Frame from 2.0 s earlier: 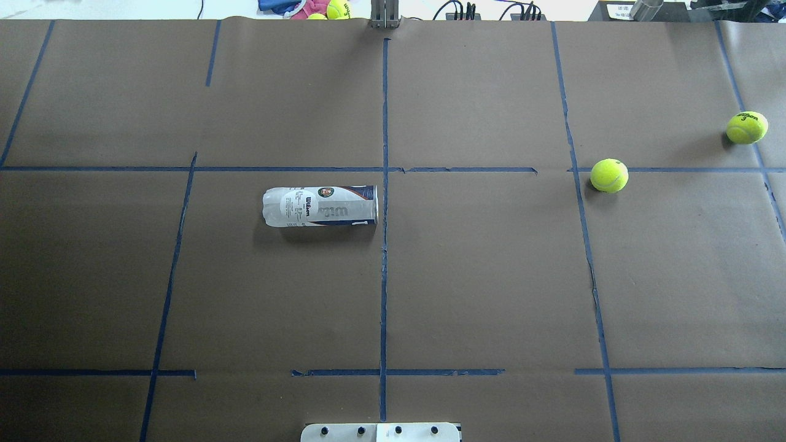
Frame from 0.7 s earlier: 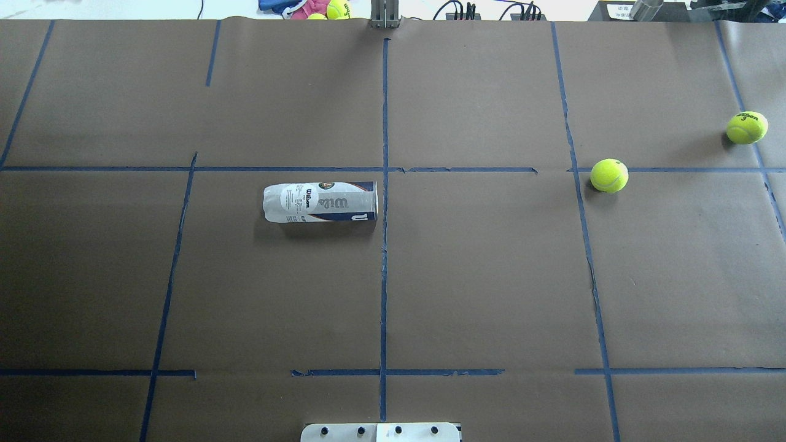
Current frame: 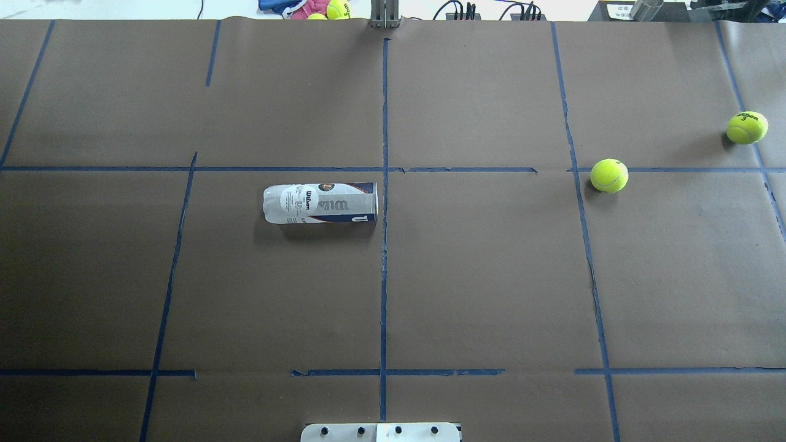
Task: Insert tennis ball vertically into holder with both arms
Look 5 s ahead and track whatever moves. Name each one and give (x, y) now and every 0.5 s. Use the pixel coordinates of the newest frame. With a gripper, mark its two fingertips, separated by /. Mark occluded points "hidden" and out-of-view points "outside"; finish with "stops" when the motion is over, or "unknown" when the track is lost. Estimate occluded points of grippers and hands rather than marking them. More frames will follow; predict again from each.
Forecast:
robot's left gripper: outside outside outside (80, 126)/(100, 162) (214, 140)/(228, 181) (309, 160)/(322, 204) (350, 158)/(356, 204) (358, 171)/(360, 216) (359, 181)/(359, 226) stops

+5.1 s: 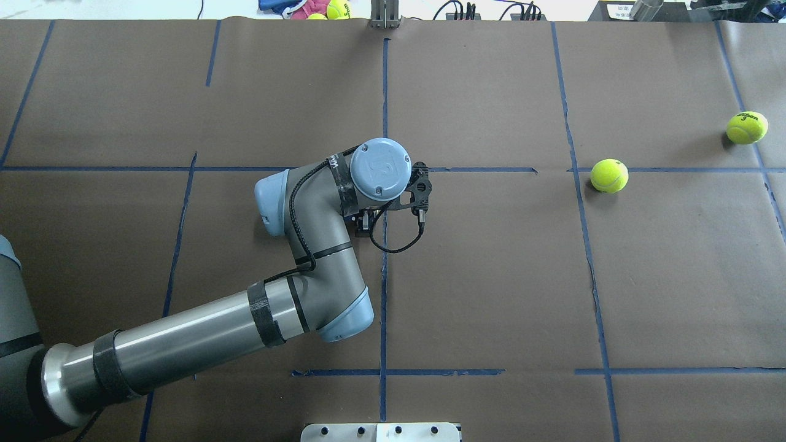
clear tennis ball can: hidden hidden hidden (386, 183) (397, 167) (398, 167) (388, 177) (384, 191) stops
robot's left gripper: (357, 180)/(357, 223) (354, 184)/(354, 221) (370, 174)/(370, 208) (408, 144)/(421, 180) (407, 128)/(430, 161) (397, 129)/(424, 160) (381, 144)/(409, 172) (373, 152)/(405, 184) (375, 158)/(406, 189) (375, 161)/(405, 191) (374, 164)/(403, 194)
robot's right gripper: outside outside outside outside outside outside outside outside outside outside (769, 162)/outside

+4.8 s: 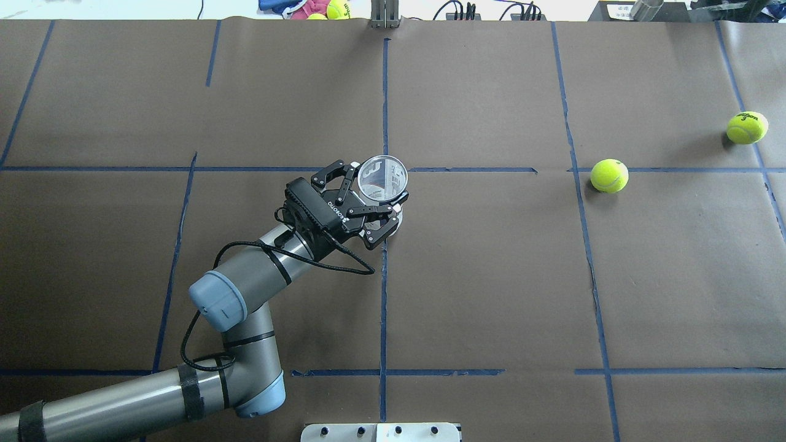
yellow tennis ball: (609, 176) (609, 176) (609, 176) (609, 176) (609, 176) (609, 176) (608, 174) (604, 167) (583, 151) (525, 139) (424, 142)
robot's right gripper: outside (722, 161)/(765, 158) (644, 155)/(691, 154) (602, 164)/(647, 163) (596, 179)/(640, 176) (589, 178)/(632, 175) (585, 176)/(628, 173) (588, 174)/(618, 171) (566, 153)/(597, 151) (499, 137)/(536, 141) (397, 134)/(436, 148)

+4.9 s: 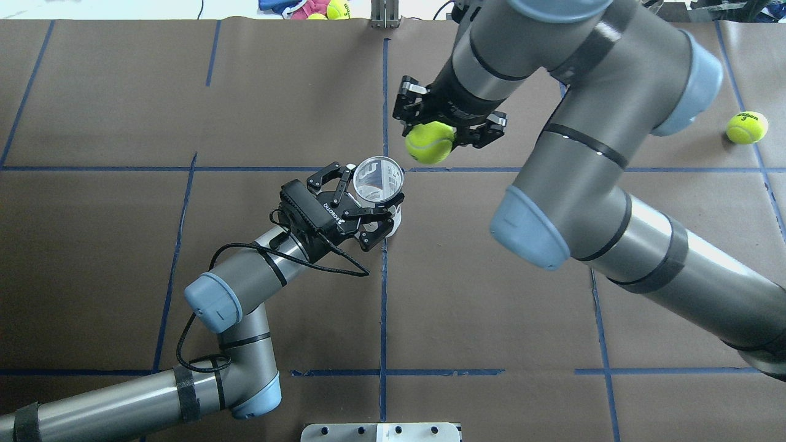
yellow tennis ball: (430, 141) (381, 147) (379, 154) (379, 161) (378, 178) (377, 203) stops
robot's right gripper: (408, 134)/(446, 147) (360, 137)/(398, 152) (358, 144)/(396, 159) (359, 153)/(397, 167) (355, 152)/(402, 169) (372, 147)/(425, 165) (506, 121)/(555, 128) (635, 108)/(682, 105) (717, 119)/(761, 108) (740, 131)/(783, 115) (732, 140)/(773, 122)

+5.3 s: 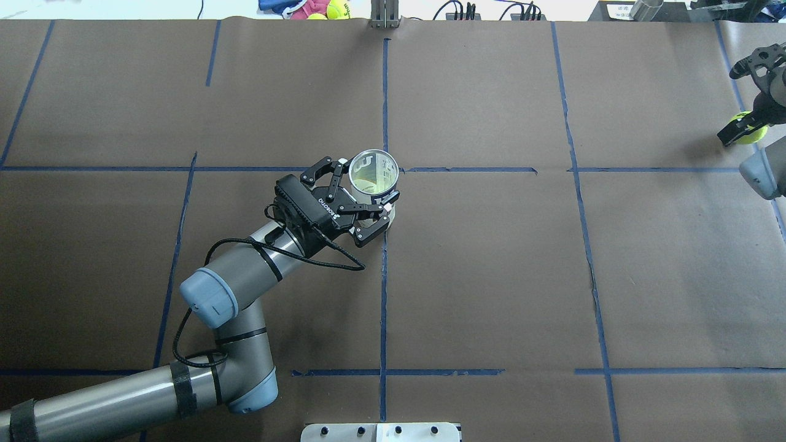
yellow tennis ball with logo: (747, 128) (747, 128) (747, 128) (746, 123) (732, 104) (673, 90) (528, 131) (407, 159) (377, 156) (370, 158) (372, 175)
robot's right gripper: (726, 142)/(767, 124) (724, 139)/(765, 120) (725, 135)/(765, 115) (731, 135)/(760, 121) (718, 108)/(748, 93) (661, 89)/(697, 78) (498, 129)/(538, 137) (381, 151)/(422, 164) (352, 146)/(391, 159) (350, 150)/(390, 162) (346, 148)/(400, 164)

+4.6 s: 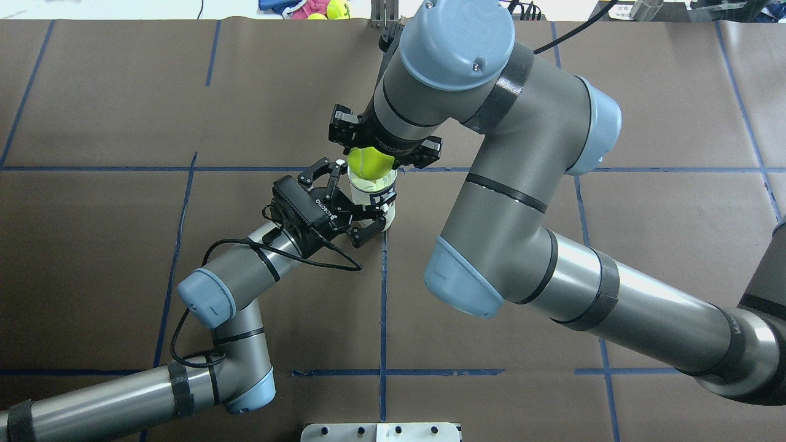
yellow tennis ball with logo: (371, 158) (372, 180) (372, 188) stops
robot's left gripper: (360, 161)/(392, 193) (359, 160)/(392, 193) (356, 147)/(392, 183) (350, 127)/(389, 162) (305, 94)/(346, 121) (221, 49)/(257, 69) (80, 62)/(114, 76) outside outside outside outside
robot's right gripper: (350, 151)/(390, 163) (345, 148)/(401, 164) (354, 130)/(410, 148) (438, 88)/(493, 109) (513, 82)/(567, 103) (564, 92)/(616, 107) (631, 98)/(683, 107) (730, 114)/(785, 116) outside outside outside

